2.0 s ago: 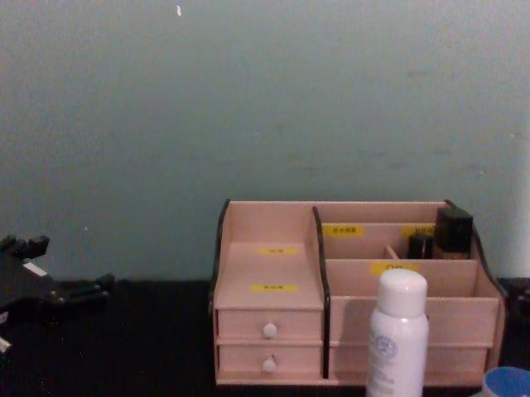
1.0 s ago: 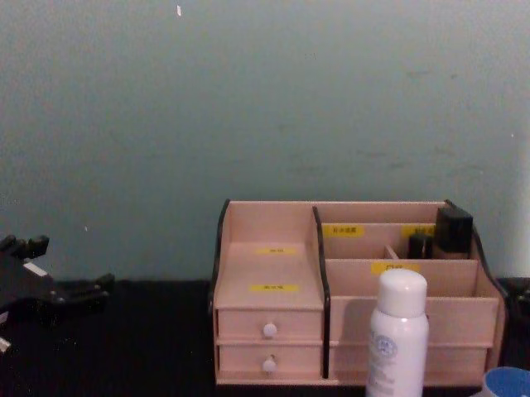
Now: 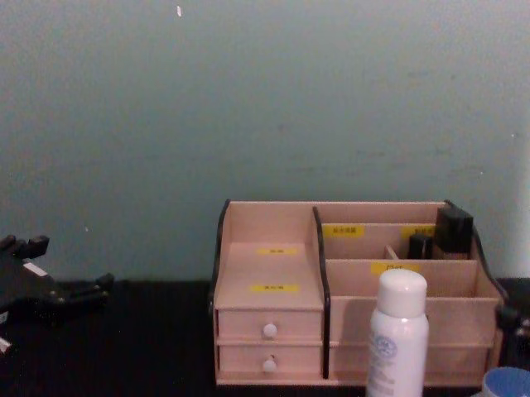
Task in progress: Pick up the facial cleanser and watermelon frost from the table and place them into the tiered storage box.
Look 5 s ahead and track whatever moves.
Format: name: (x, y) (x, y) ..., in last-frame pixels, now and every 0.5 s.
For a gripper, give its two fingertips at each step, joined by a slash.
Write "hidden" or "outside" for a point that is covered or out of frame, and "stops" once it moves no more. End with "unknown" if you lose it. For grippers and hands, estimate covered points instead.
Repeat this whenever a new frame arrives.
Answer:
white spray bottle: (397, 357) (397, 357) (397, 357) (397, 357) (397, 357) (397, 357) (397, 357) (398, 357) (399, 356) (404, 298) (398, 212)
robot's right gripper: (502, 316)/outside (451, 365)/(499, 307) (403, 373)/(448, 323) (376, 361)/(422, 318) (354, 357)/(400, 315) (356, 357)/(401, 316) (356, 357)/(401, 315) (364, 347)/(392, 321) (364, 347)/(392, 322) (371, 294)/(399, 272) (368, 187)/(399, 173)

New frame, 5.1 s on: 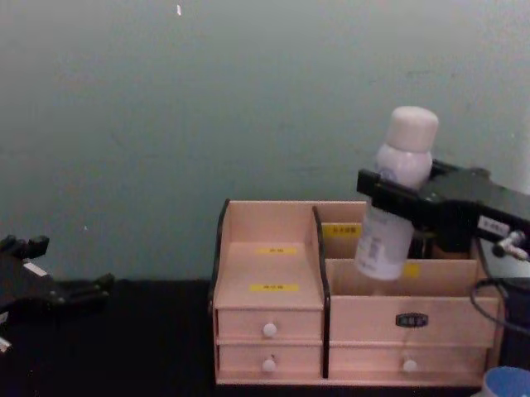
white spray bottle: (396, 194) (388, 171) (374, 178) (368, 196) (368, 213) (369, 220) (364, 225) (360, 231) (357, 235) stops
robot's right gripper: (365, 178)/(397, 164) (360, 158)/(392, 147) (348, 166)/(379, 156) (342, 182)/(373, 171) (344, 202)/(374, 191) (345, 204)/(375, 194) (339, 206)/(381, 191) (336, 208)/(385, 190) (374, 194)/(427, 171) (446, 262)/(497, 233) (495, 357)/outside

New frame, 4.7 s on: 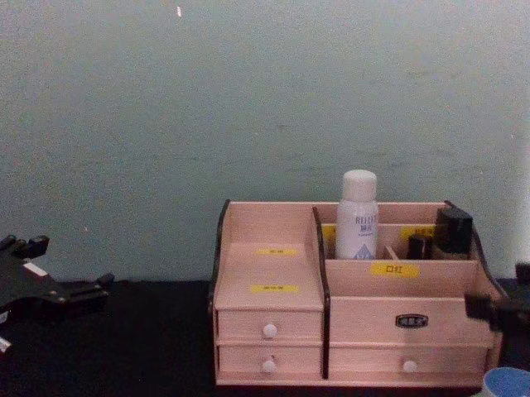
frosted jar with blue lid: (506, 394) (506, 394) (506, 394) (506, 394) (505, 393) (505, 392) (504, 391) (461, 349) (408, 297) (348, 262) (292, 241)
robot's right gripper: (472, 304)/(522, 274) (498, 373)/outside outside outside outside outside outside (472, 351)/(508, 331) (410, 280)/(444, 262) (332, 243)/(365, 227) (279, 226)/(312, 214)

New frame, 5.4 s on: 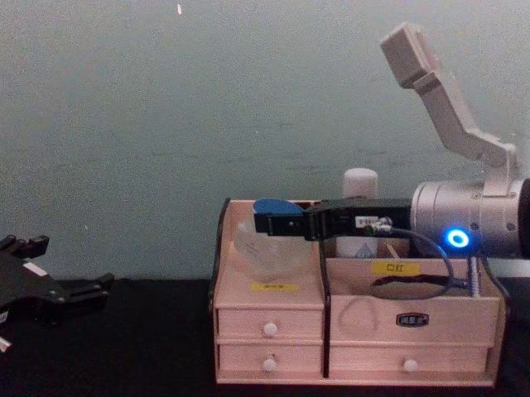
frosted jar with blue lid: (272, 237) (272, 242) (271, 248) (270, 253) stops
robot's right gripper: (261, 223)/(295, 211) (258, 231)/(293, 221) (260, 230)/(295, 220) (258, 231)/(297, 220) (258, 223)/(306, 208) (317, 217)/(365, 198) (466, 241)/(523, 221) outside outside outside outside

